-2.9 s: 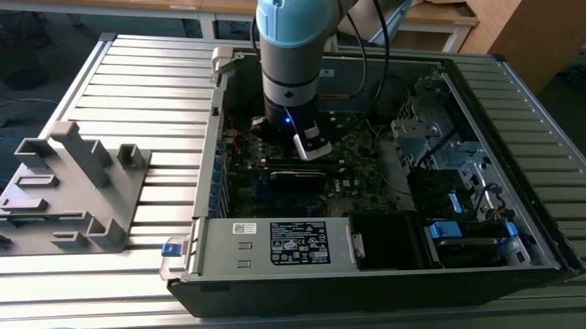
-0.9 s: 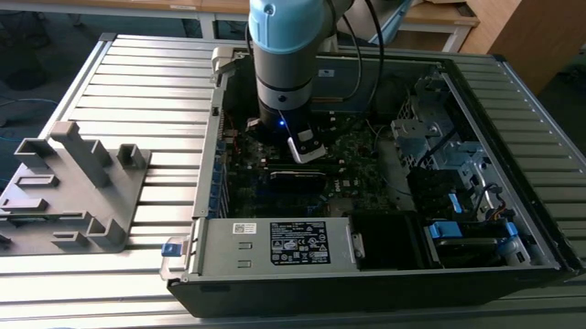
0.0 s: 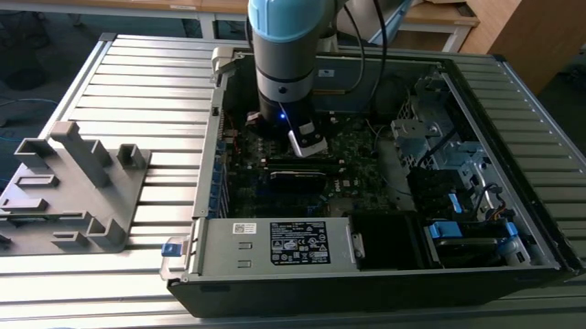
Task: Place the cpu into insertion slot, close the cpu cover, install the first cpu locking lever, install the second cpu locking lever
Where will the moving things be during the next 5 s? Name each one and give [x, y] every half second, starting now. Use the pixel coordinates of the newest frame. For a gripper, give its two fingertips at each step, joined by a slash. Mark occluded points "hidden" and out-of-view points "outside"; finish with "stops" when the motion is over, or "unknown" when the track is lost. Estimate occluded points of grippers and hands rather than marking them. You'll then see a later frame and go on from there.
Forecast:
gripper: [284, 151]/[284, 151] [285, 146]/[284, 146] [285, 146]/[285, 146] [285, 149]/[285, 149] [290, 149]/[290, 149] [299, 150]/[299, 150] [305, 150]/[305, 150] [306, 146]/[306, 146] [307, 143]/[307, 143] stops

